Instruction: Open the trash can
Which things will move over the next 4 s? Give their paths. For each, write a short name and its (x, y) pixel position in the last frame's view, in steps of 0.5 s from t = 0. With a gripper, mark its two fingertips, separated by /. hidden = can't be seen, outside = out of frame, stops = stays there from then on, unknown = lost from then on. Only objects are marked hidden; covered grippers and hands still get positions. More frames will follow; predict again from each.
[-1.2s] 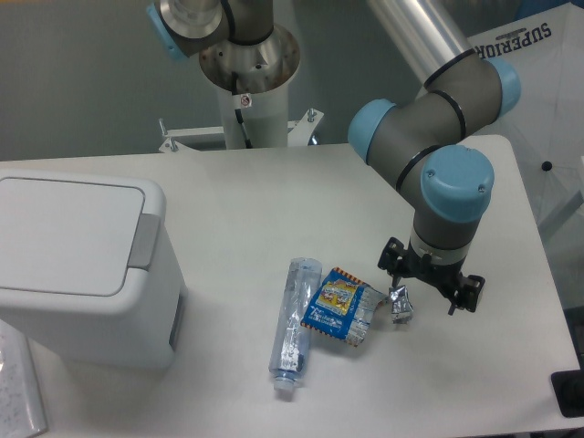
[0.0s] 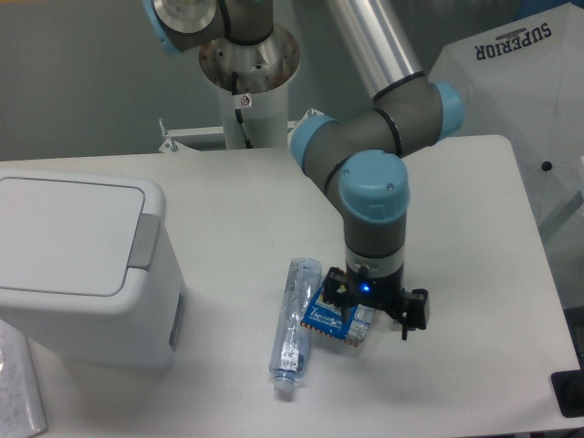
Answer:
white trash can lid: (64, 236) (64, 236) (64, 236) (64, 236) (64, 236) (64, 236) (64, 236) (31, 196) hidden
gripper: (406, 336)/(350, 320) (345, 321)/(279, 307) (248, 290)/(178, 274) (214, 281)/(143, 265) (216, 275)/(146, 259) (217, 264)/(147, 248) (218, 266)/(149, 251) (219, 271)/(150, 256) (222, 272)/(152, 257)

